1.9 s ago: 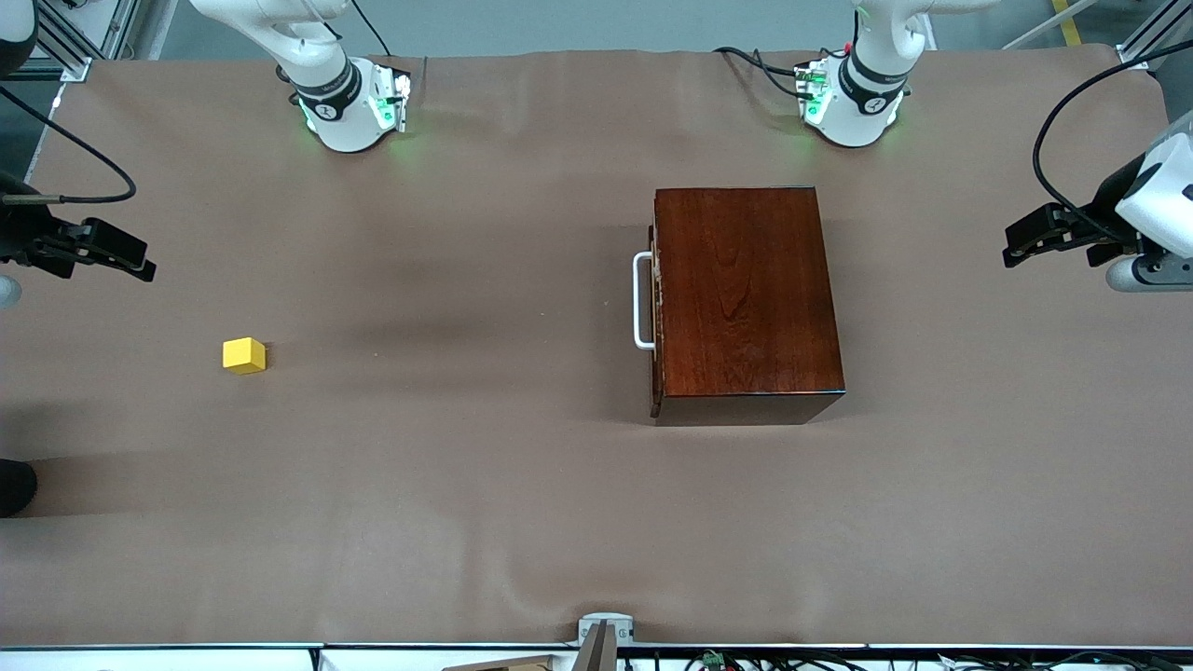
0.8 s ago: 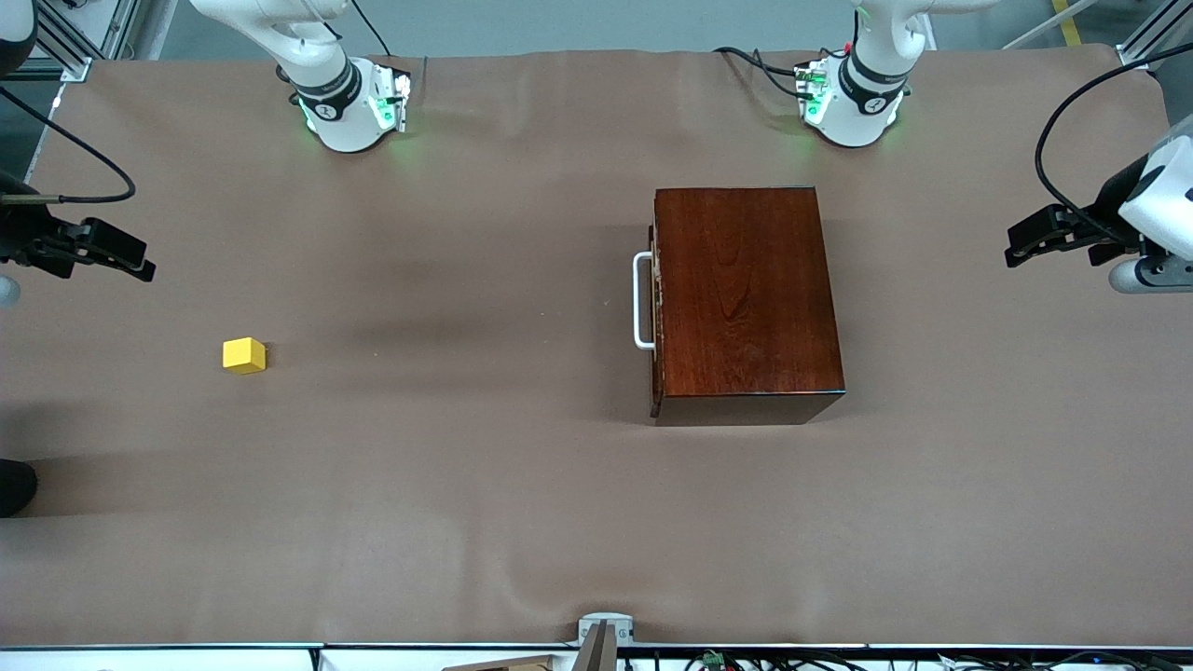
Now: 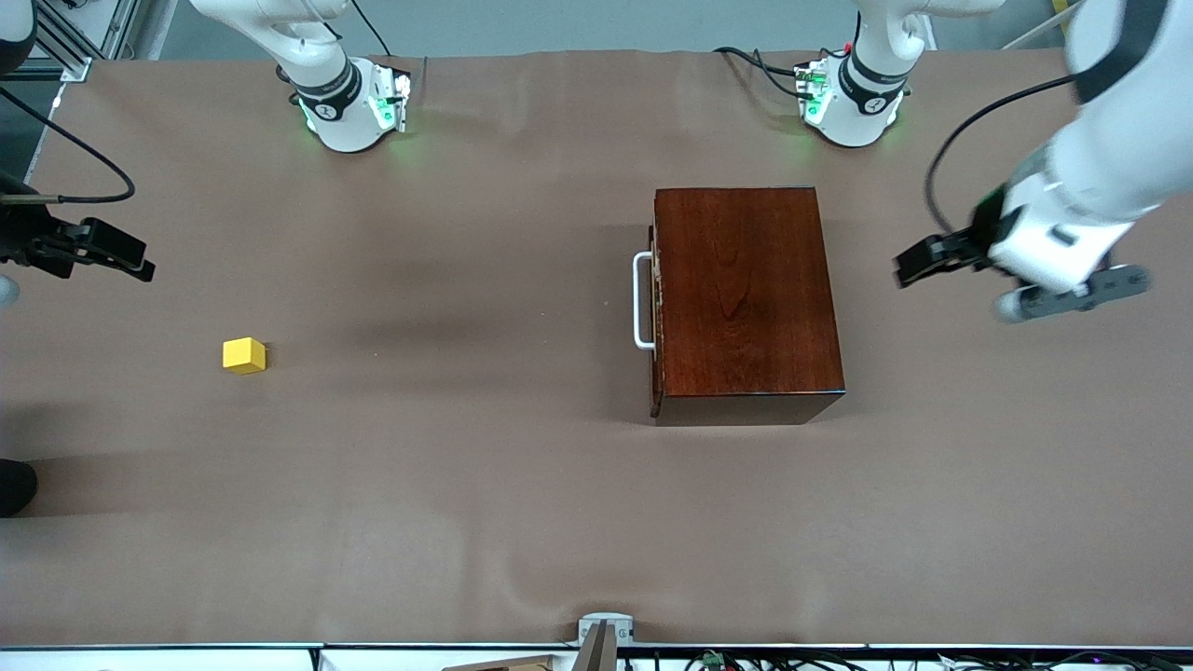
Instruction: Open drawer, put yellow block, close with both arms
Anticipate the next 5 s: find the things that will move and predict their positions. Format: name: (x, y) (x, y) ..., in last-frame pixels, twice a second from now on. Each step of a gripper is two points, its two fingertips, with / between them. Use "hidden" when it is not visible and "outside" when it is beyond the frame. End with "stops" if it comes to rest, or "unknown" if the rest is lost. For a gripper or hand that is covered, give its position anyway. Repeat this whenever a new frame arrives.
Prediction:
robot's left gripper: (898, 282)/(966, 266) (783, 304)/(848, 285) (670, 308)/(733, 289) (592, 297)/(656, 286) (556, 307)/(616, 298) (555, 289)/(613, 283) (576, 287)/(629, 281) (587, 300)/(637, 294) (592, 304)/(640, 298) (588, 308)/(637, 301) (569, 313)/(619, 303)

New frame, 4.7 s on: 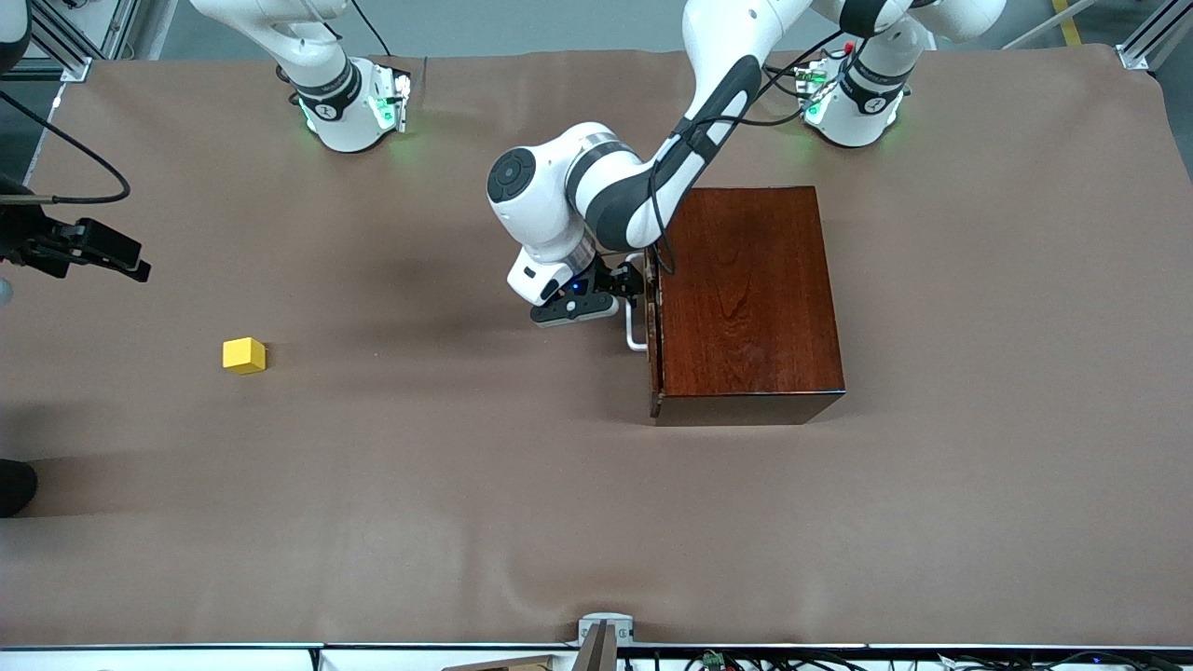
wooden drawer with white handle: (716, 304) (697, 305) (677, 305) (656, 306) (641, 306) (631, 306) stops
robot's left gripper: (582, 312)/(631, 303) (557, 314)/(607, 305) (545, 314)/(596, 305) (516, 312)/(569, 307) (500, 309)/(553, 306) (498, 307)/(550, 305) (457, 288)/(511, 291) (455, 317)/(515, 316) (574, 385)/(635, 365) (731, 425)/(784, 389) (864, 409)/(917, 372)
robot's right gripper: (68, 270)/(143, 274) (69, 270)/(144, 274) (77, 264)/(150, 267) (79, 263)/(151, 266) (72, 264)/(144, 268) (54, 273)/(126, 277) outside/(42, 295) (82, 353)/(142, 348) (170, 357)/(221, 352) (209, 354)/(256, 349) (222, 359)/(249, 357)

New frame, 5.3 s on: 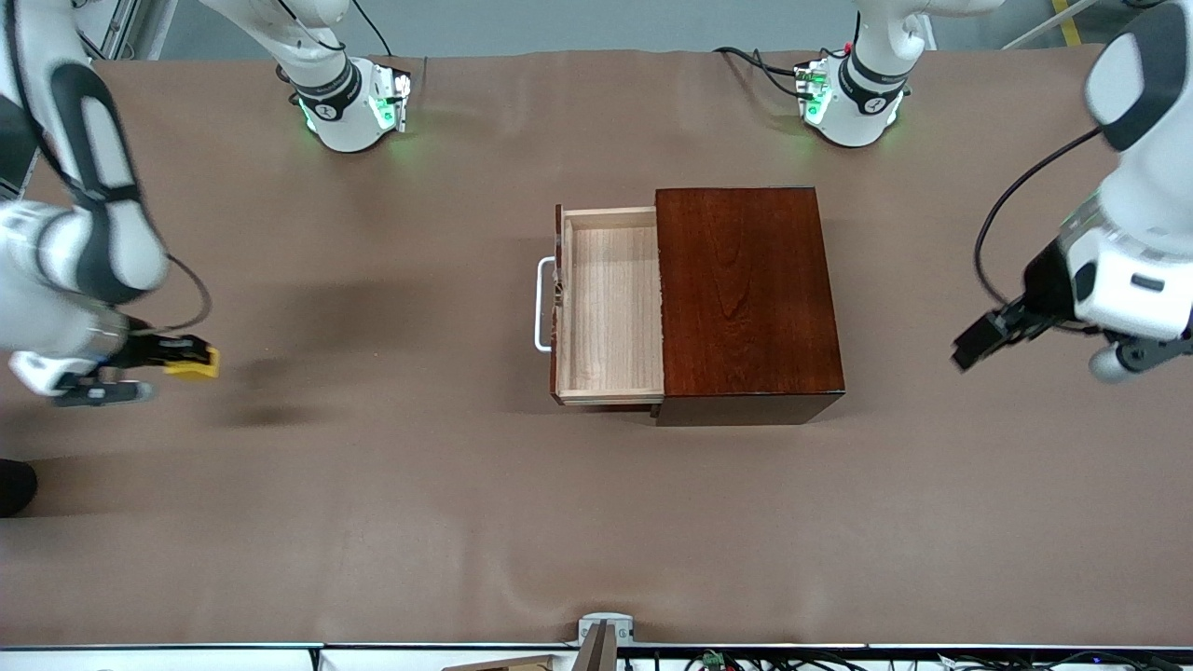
yellow block: (192, 362) (111, 332) (288, 324) (469, 316) (590, 318) (602, 336) (611, 351) stops
robot's left gripper: (958, 367)/(1018, 338) (1000, 272)/(1077, 262) (999, 237)/(1081, 244) (1000, 236)/(1083, 245) (995, 241)/(1076, 251) (992, 246)/(1072, 256) (990, 253)/(1070, 262) (988, 259)/(1067, 269) (992, 261)/(1071, 270) (988, 267)/(1067, 274) (987, 279)/(1064, 272)
robot's right gripper: (177, 361)/(207, 358) (92, 332)/(131, 328) (296, 313)/(336, 315) (521, 304)/(559, 303) (574, 329)/(608, 328) (590, 344)/(623, 343) (588, 349)/(633, 348) (522, 325)/(583, 327) (294, 292)/(363, 296) (74, 275)/(146, 275) (54, 269)/(131, 272)

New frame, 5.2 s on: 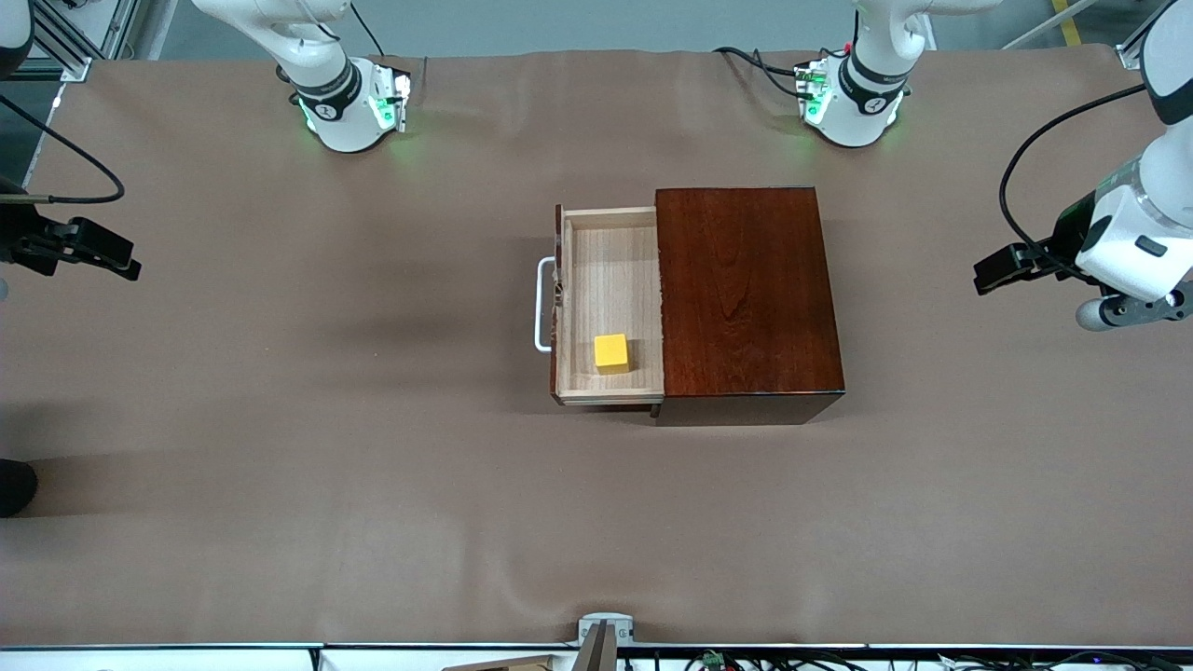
robot's left gripper: (981, 288)/(1054, 274) (918, 290)/(985, 267) (766, 260)/(829, 232) (653, 245)/(707, 214) (575, 281)/(616, 242) (534, 298)/(558, 253) (537, 328)/(540, 279) (548, 341)/(545, 294) (548, 343)/(545, 296) (521, 329)/(527, 284) (526, 329)/(533, 285)

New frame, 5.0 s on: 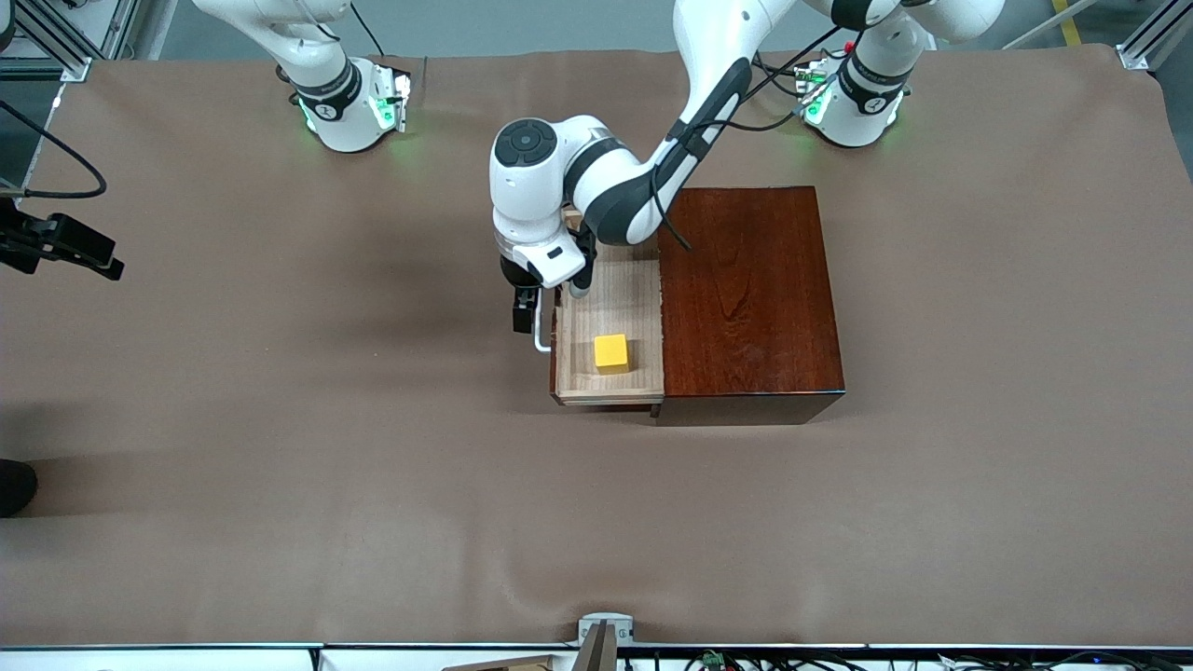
yellow block: (611, 352) (613, 350) (648, 352) hidden hidden hidden hidden hidden hidden hidden hidden
wooden drawer with white handle: (624, 306) (626, 304) (662, 304) (692, 304) (715, 304) stops
robot's left gripper: (524, 329)/(531, 285) (545, 325)/(549, 279) (583, 333)/(583, 284) (613, 334)/(612, 284) (636, 337)/(634, 288) (655, 338)/(653, 289) (655, 336)/(654, 285) (746, 339)/(744, 277) (896, 380)/(898, 309) (982, 397)/(997, 327) (998, 390)/(1024, 324)

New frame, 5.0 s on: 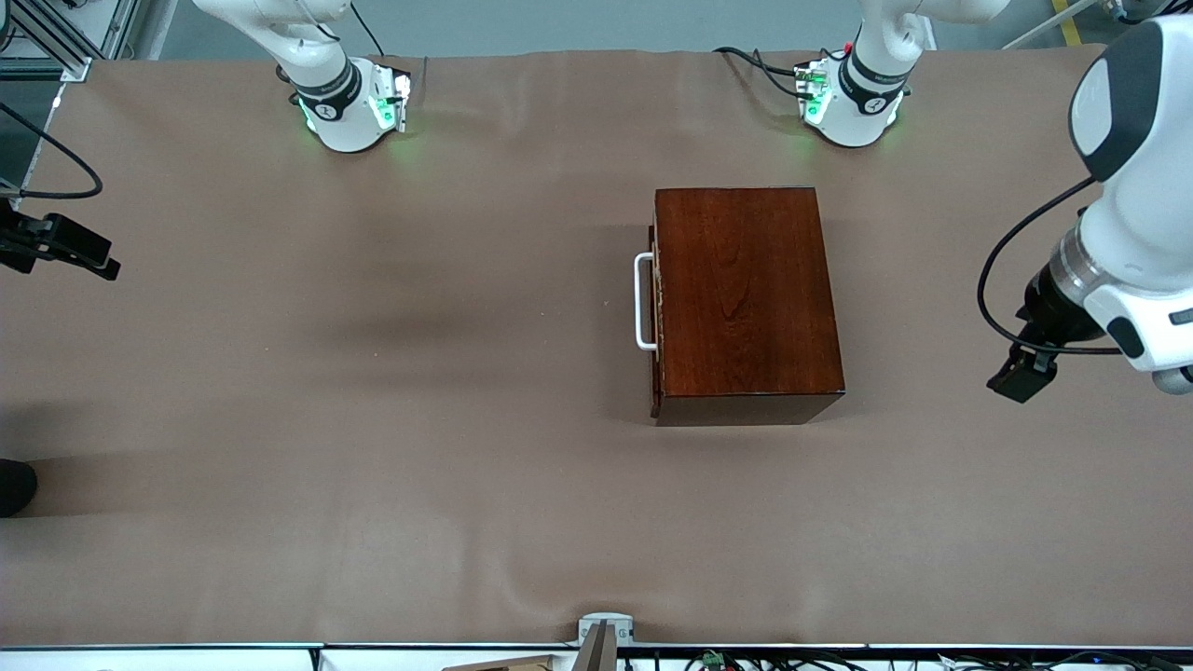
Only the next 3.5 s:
robot's left gripper: (998, 388)/(1024, 323) (992, 346)/(1030, 288) (1005, 313)/(1057, 265) (1001, 270)/(1067, 234) (998, 240)/(1073, 222) (985, 219)/(1062, 219) (985, 228)/(1062, 231) (983, 233)/(1064, 236)

